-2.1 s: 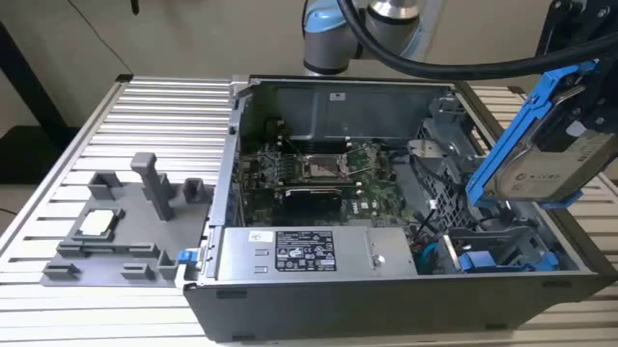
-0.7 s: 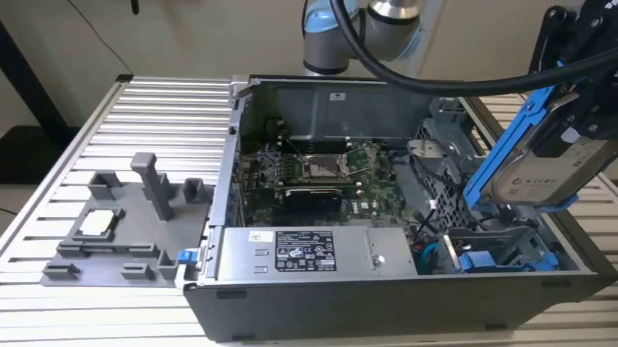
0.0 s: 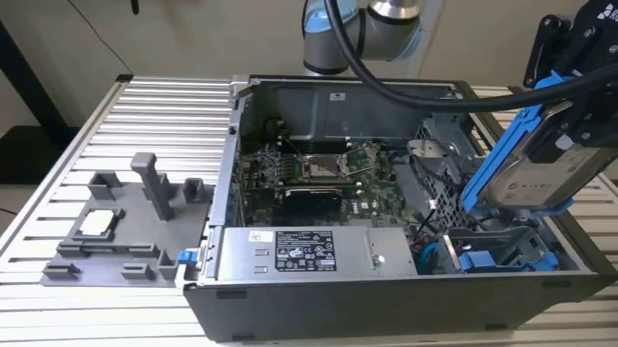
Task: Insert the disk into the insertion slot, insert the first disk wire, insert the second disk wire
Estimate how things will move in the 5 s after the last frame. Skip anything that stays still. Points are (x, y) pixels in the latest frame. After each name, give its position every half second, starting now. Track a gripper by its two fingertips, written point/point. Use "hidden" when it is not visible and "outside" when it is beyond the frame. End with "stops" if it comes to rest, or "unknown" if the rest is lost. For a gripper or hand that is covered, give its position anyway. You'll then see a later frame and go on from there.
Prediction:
hard disk in blue caddy: (551, 153) (549, 158) (547, 162) (545, 166) (543, 170) (541, 174) (539, 179) (537, 184) (534, 190) (532, 194) (530, 197)
gripper: (525, 143)/(539, 159) (522, 147)/(535, 164) (520, 152)/(533, 168) (518, 156)/(531, 173) (515, 161)/(528, 177) (513, 166)/(525, 182) (512, 171)/(524, 188) (511, 177)/(523, 194) (508, 182)/(520, 199) (507, 185)/(518, 202) (505, 189)/(517, 206)

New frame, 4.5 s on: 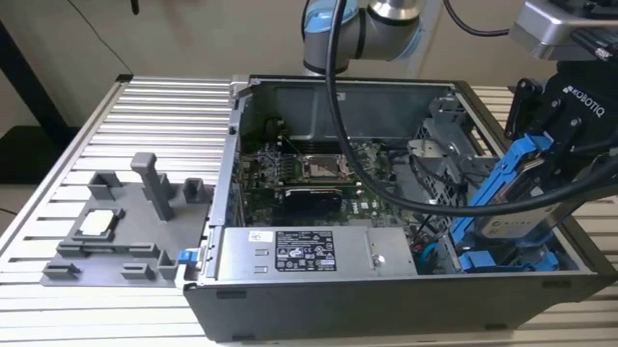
hard disk in blue caddy: (532, 194) (530, 197) (528, 201) (525, 205) (522, 210) (519, 214) (517, 218) (511, 226) (489, 255) (485, 261) (485, 261)
gripper: (507, 185)/(518, 202) (505, 189)/(517, 206) (502, 193)/(513, 210) (498, 199)/(509, 216) (494, 204)/(505, 221) (491, 209)/(500, 225) (488, 212)/(497, 229) (487, 214)/(496, 230) (486, 210)/(498, 233) (492, 204)/(506, 226) (499, 197)/(513, 220)

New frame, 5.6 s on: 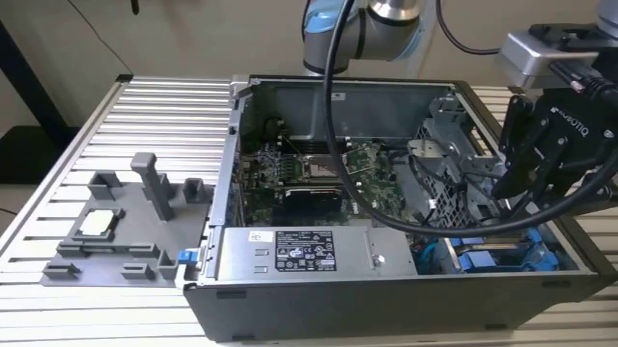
gripper: (502, 194)/(516, 217) (506, 187)/(520, 210) (515, 182)/(529, 205) (521, 178)/(536, 200) (520, 175)/(536, 197) (517, 174)/(533, 195) (510, 176)/(526, 196) (511, 175)/(527, 195) (514, 177)/(531, 197) stops

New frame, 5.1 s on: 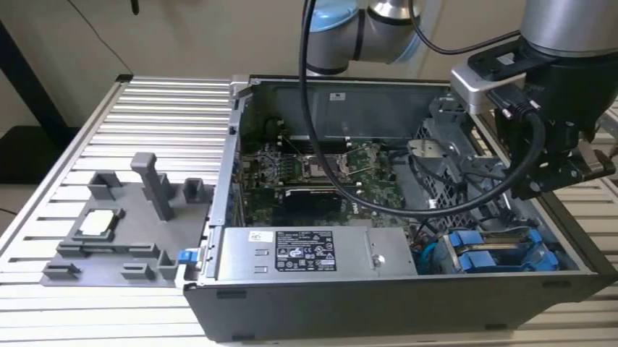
gripper: (515, 180)/(527, 194) (518, 184)/(524, 191) (519, 185)/(524, 190) (520, 187)/(525, 192) (521, 189)/(526, 195) (520, 191)/(526, 197) (519, 192)/(524, 198) (519, 193)/(524, 199) (520, 195)/(525, 200) (518, 198)/(523, 204) (516, 201)/(521, 207)

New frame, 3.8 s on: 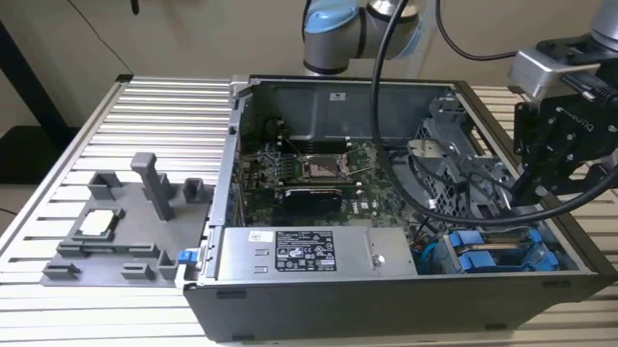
gripper: (520, 194)/(525, 200) (519, 196)/(524, 202) (517, 200)/(522, 206) (515, 204)/(520, 210) (514, 207)/(519, 213) (513, 211)/(518, 217) (513, 214)/(518, 220) (513, 217)/(518, 223) (513, 219)/(517, 226) stops

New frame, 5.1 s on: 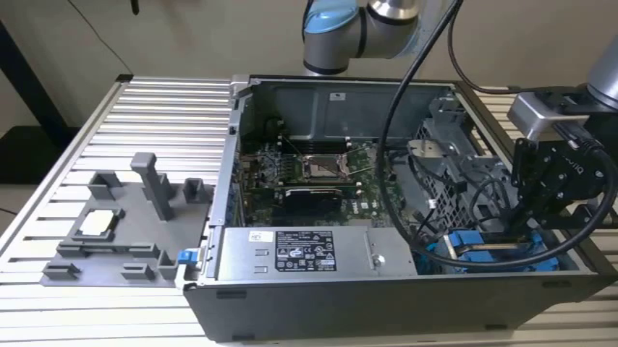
gripper: (514, 223)/(518, 229) (515, 224)/(519, 230) (513, 226)/(517, 232) (512, 228)/(516, 234) (513, 223)/(520, 234) (522, 213)/(529, 224) (532, 202)/(540, 213) (536, 196)/(545, 208) (536, 196)/(545, 207) (532, 191)/(540, 202) (524, 182)/(532, 192)

